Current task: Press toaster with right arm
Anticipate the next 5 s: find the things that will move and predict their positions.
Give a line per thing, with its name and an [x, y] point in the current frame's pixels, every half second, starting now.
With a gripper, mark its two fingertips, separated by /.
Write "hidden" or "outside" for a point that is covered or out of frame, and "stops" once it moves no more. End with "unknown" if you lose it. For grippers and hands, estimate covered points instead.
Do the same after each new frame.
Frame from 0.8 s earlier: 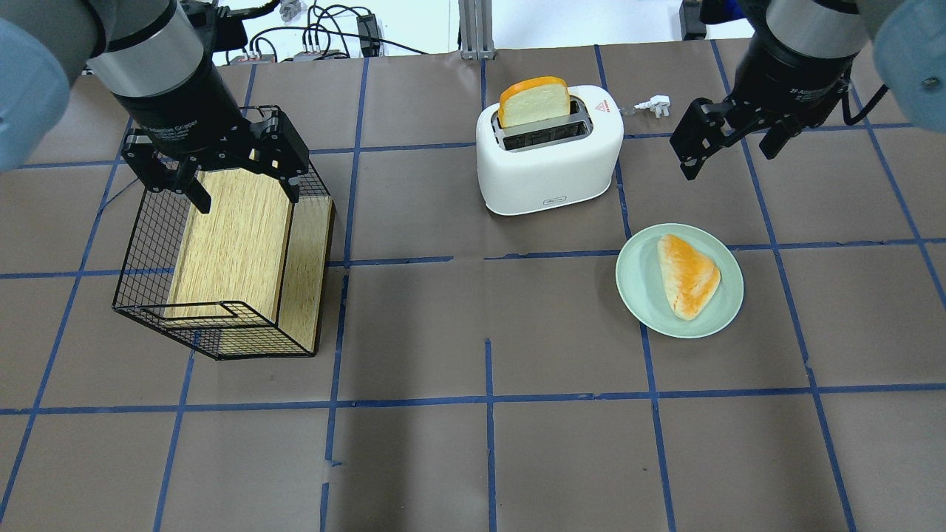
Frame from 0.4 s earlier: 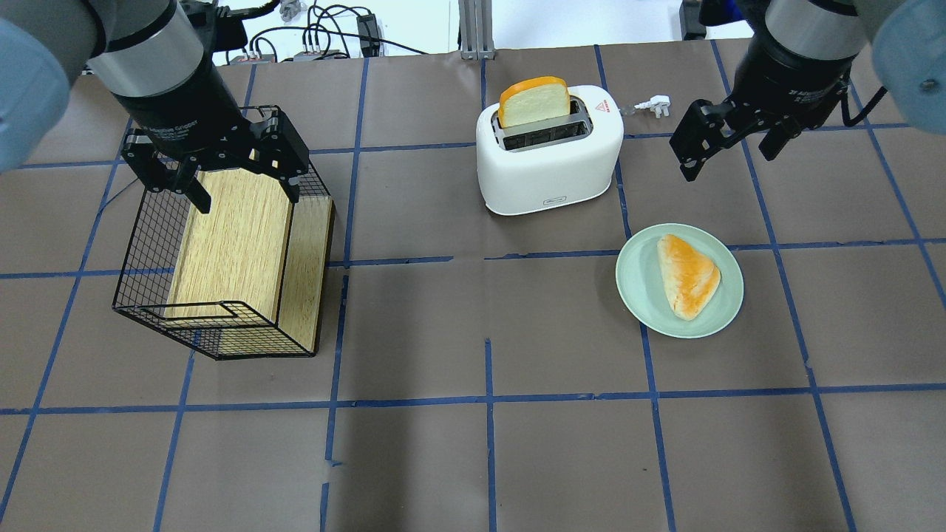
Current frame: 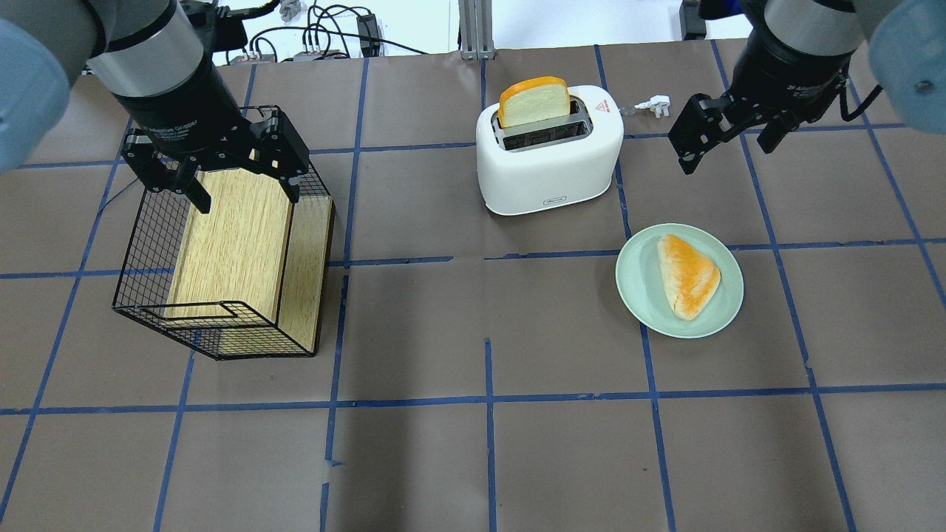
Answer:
right gripper: [687, 171]/[766, 151] [703, 140]/[734, 135] [686, 107]/[701, 107] [664, 85]/[669, 87] [643, 99]/[649, 101] [634, 106]/[640, 107] [625, 110]/[631, 112] [622, 114]/[626, 117] [621, 117]/[625, 119] [622, 115]/[627, 118] [621, 107]/[627, 110]

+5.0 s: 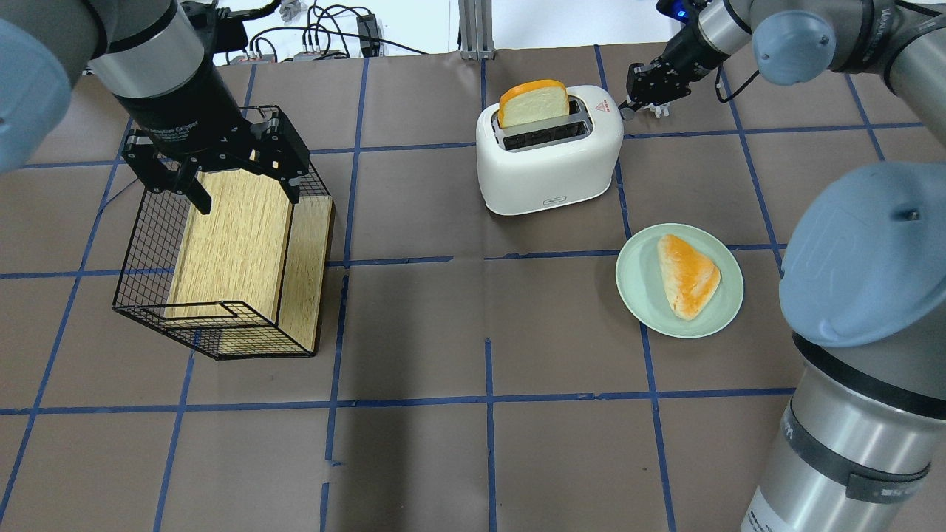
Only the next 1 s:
right gripper: [621, 106]/[627, 109] [635, 71]/[671, 64] [630, 63]/[688, 48]

